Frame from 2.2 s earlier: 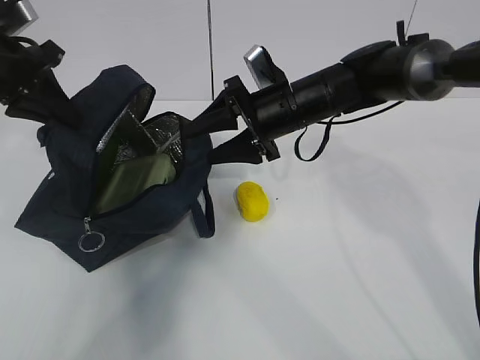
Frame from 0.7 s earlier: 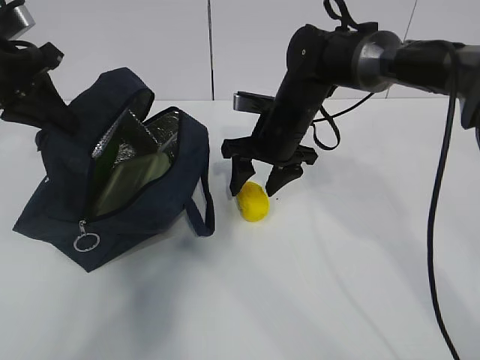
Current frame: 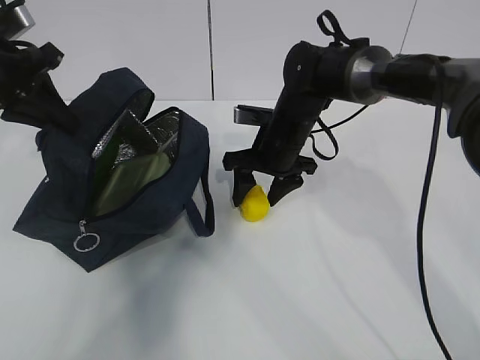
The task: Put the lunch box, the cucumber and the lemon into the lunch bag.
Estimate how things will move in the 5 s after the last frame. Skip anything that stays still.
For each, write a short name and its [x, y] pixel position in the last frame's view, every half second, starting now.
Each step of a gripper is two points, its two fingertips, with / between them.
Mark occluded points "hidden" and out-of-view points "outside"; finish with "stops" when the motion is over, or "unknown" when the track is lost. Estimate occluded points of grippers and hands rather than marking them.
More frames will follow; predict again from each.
yellow lemon: [253, 202] [256, 202] [256, 203] [228, 163] [170, 108] [150, 129] [112, 163] [105, 171] [103, 173] [107, 172] [116, 172]
pale green lunch box: [129, 185] [129, 185] [129, 185] [128, 184] [123, 183] [122, 183] [122, 183] [122, 183] [122, 183] [126, 182] [137, 179]
robot's left gripper: [75, 131]/[75, 131] [75, 130]/[75, 130] [75, 130]/[75, 130] [67, 135]/[68, 135] [63, 135]/[63, 135] [64, 135]/[64, 135] [64, 134]/[65, 134] [64, 135]/[64, 135] [63, 135]/[64, 135] [63, 135]/[64, 135] [68, 134]/[68, 134]
robot's right gripper: [236, 203]/[266, 203] [236, 206]/[265, 206] [244, 211]/[263, 211] [212, 159]/[230, 162] [150, 96]/[168, 109] [133, 120]/[153, 133] [127, 127]/[162, 149] [184, 101]/[210, 117] [191, 120]/[220, 132] [180, 149]/[208, 163] [185, 158]/[196, 163]

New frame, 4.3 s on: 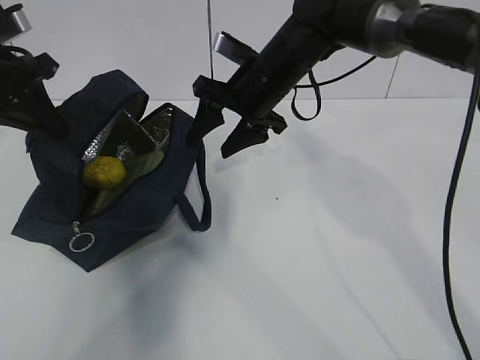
yellow lemon: [103, 173] [113, 172] [122, 171] [164, 171] hidden hidden hidden hidden hidden hidden hidden
navy lunch bag: [109, 173] [119, 170] [129, 168] [176, 155] [252, 147] [272, 155] [272, 159] [270, 163] stops
pale green lunch box: [122, 183] [133, 180] [145, 177] [186, 161] [257, 154] [276, 160] [276, 162] stops
robot's left gripper: [63, 135]/[64, 135] [65, 134]/[65, 134] [76, 132]/[76, 132] [138, 111]/[139, 110] [221, 91]/[221, 91] [243, 129]/[243, 129] [241, 137]/[250, 121] [219, 115]/[226, 93] [200, 85]/[208, 63] [106, 88]/[121, 81] [11, 44]/[30, 42]
robot's right gripper: [191, 141]/[220, 152] [179, 155]/[203, 167] [198, 164]/[198, 164] [252, 124]/[252, 124] [312, 100]/[312, 100] [327, 109]/[327, 109] [309, 116]/[322, 113] [292, 103]/[327, 97] [292, 71]/[328, 67] [296, 30]/[331, 27] [283, 51]/[321, 46]

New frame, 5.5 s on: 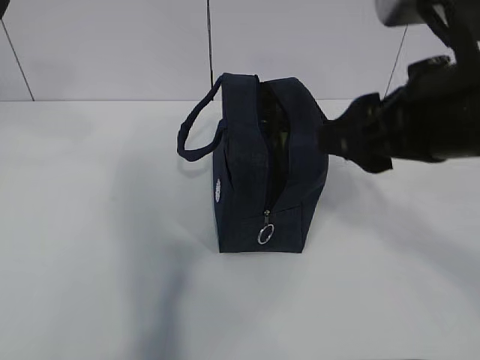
robot's left gripper: outside/[3, 8] outside stops
robot's right gripper: [324, 144]/[360, 132] [365, 212]/[398, 195] [316, 255]/[344, 235] [269, 283]/[293, 260] [267, 247]/[293, 231] [256, 249]/[281, 233] [247, 242]/[272, 228] [248, 239]/[273, 228] [248, 238]/[273, 227] [245, 238]/[270, 228] [249, 236]/[266, 229]

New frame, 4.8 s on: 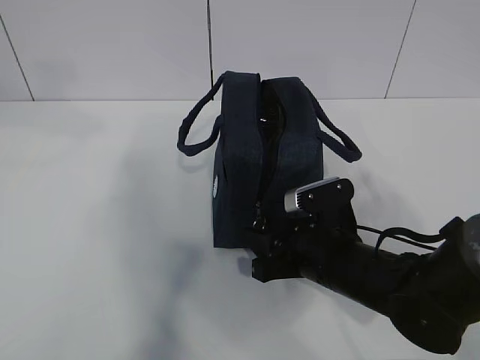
robot's right gripper: [247, 237]/[268, 228] [252, 235]/[264, 230] [257, 235]/[260, 234] [256, 226]/[256, 226] [270, 247]/[270, 247] [254, 242]/[276, 230] [244, 251]/[265, 237] [239, 233]/[260, 219] [239, 227]/[260, 215] [237, 229]/[257, 216] [233, 227]/[253, 214]

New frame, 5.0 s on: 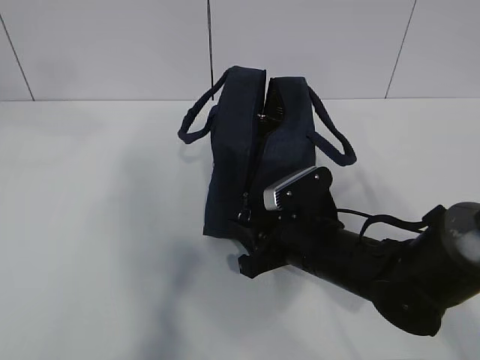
robot's right gripper: [233, 226]/[252, 214] [230, 231]/[241, 222] [228, 230]/[240, 222] [241, 227]/[254, 220] [233, 245]/[245, 235] [254, 226]/[267, 219] [245, 221]/[258, 213] [237, 231]/[249, 222] [239, 228]/[252, 220] [232, 240]/[244, 231] [230, 233]/[242, 225]

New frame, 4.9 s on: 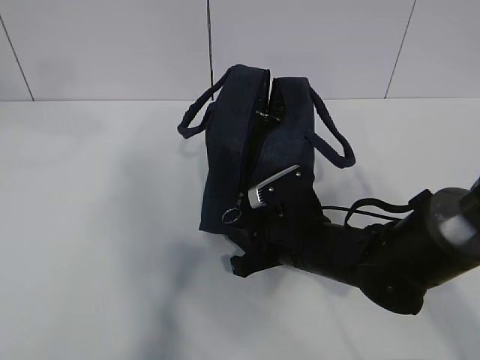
navy lunch bag: [259, 154] [259, 152] [259, 151] [259, 151] [260, 149] [260, 147] [259, 145] [258, 144] [258, 143] [258, 142] [260, 139]
robot's right gripper: [231, 233]/[243, 225] [227, 219]/[239, 212] [224, 216]/[237, 210] [221, 223]/[242, 213] [221, 218]/[244, 209] [223, 201]/[246, 193] [216, 204]/[239, 196] [211, 215]/[233, 205] [205, 207]/[227, 199] [217, 201]/[226, 199] [223, 191]/[223, 191]

